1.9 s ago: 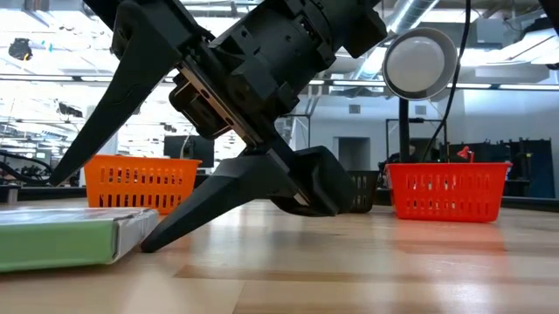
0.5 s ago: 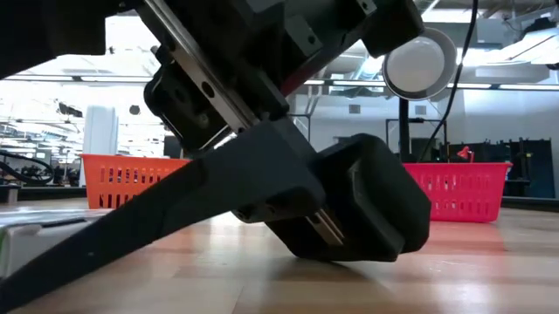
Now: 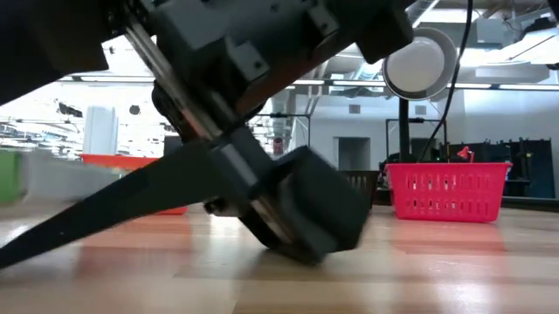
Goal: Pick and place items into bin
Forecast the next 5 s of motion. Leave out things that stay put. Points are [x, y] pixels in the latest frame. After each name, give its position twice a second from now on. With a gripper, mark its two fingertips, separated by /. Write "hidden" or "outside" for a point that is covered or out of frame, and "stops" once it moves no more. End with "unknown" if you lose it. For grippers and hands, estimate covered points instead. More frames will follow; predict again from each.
green and white box: [26, 188] [34, 130] [162, 66] [321, 63] [421, 104] [445, 155] [448, 167] [449, 177] [446, 193] stops
robot's right gripper: outside/[11, 268] outside outside/[18, 53] [383, 28]/[387, 31] [419, 102]/[422, 100] [458, 145]/[460, 142] [465, 158]/[466, 151] [464, 162]/[467, 150] [412, 113]/[420, 112] outside outside

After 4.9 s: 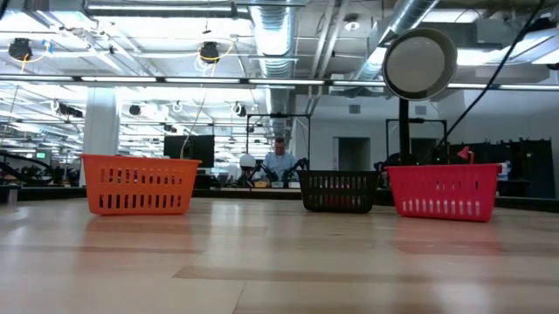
robot's left gripper: outside outside outside outside outside outside [107, 17]/[107, 17] [111, 47]/[111, 47] stops
robot's right gripper: outside outside outside outside outside/[466, 23] outside/[473, 18] [498, 43]/[474, 62] stops

